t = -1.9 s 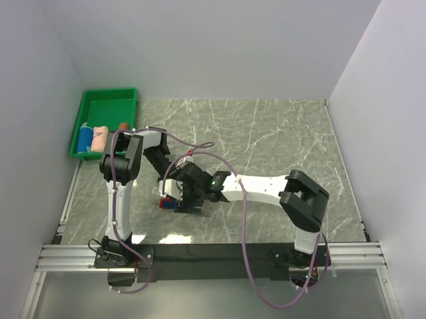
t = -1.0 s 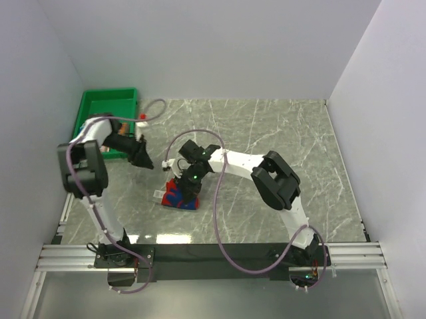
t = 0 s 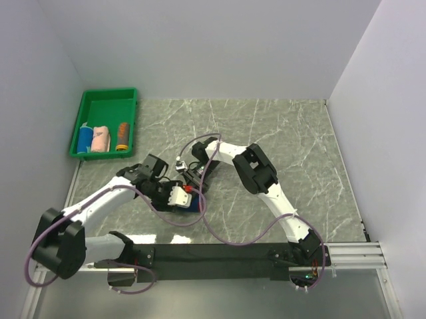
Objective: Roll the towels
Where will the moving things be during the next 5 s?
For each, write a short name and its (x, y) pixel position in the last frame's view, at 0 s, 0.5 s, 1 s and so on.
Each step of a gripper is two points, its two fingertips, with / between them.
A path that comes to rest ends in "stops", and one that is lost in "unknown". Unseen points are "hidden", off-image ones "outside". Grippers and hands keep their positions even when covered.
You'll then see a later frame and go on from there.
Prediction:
red and blue towel: (184, 199) (185, 199) (186, 196) (186, 194) (184, 194) (181, 192) (179, 191) (180, 193) (181, 196) hidden (173, 200)
robot's left gripper: (175, 195)/(172, 210) (181, 199)/(179, 206) (180, 199)/(179, 202) (182, 195)/(181, 197) (181, 196)/(181, 197) (178, 195)/(178, 196) (161, 171)/(162, 175) (155, 173)/(157, 186) (177, 187)/(174, 201) (182, 194)/(179, 205) (181, 195)/(179, 203)
robot's right gripper: (189, 205)/(189, 205) (190, 204)/(190, 204) (203, 177)/(210, 175) (226, 176)/(232, 169) (196, 202)/(199, 187) (190, 194)/(190, 194) (188, 193)/(188, 193) (189, 193)/(189, 192) (188, 199)/(189, 199) (189, 202)/(189, 202) (193, 198)/(198, 198)

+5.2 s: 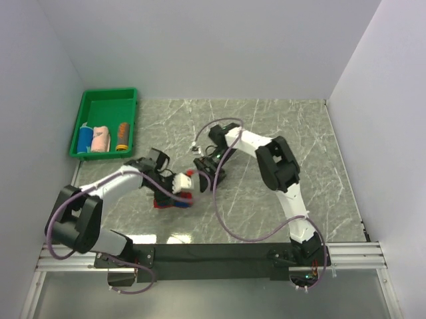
red and blue towel: (173, 200) (131, 130) (110, 131) (107, 135) (110, 138) stops
robot's left gripper: (173, 195)/(173, 202) (128, 130)/(133, 132) (98, 128)/(105, 128) (104, 132)/(112, 133) (108, 137)/(115, 137) (108, 139)/(115, 139) (106, 141)/(116, 140) (103, 140)/(117, 139) (101, 140)/(113, 140) (100, 150)/(114, 149) (89, 137)/(111, 136)
robot's right gripper: (202, 192)/(211, 190) (222, 182)/(233, 180) stops

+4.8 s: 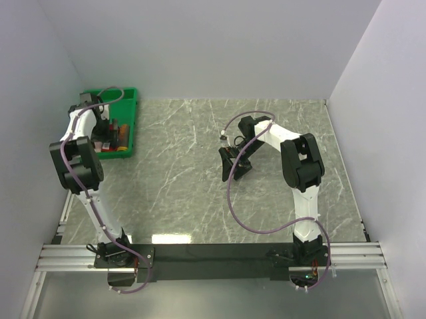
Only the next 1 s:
robot's left gripper: (95, 147)/(115, 146) (86, 116)/(110, 116) (141, 129)/(161, 136)
robot's right gripper: (224, 181)/(234, 180) (233, 168)/(245, 166) (263, 156)/(279, 154)

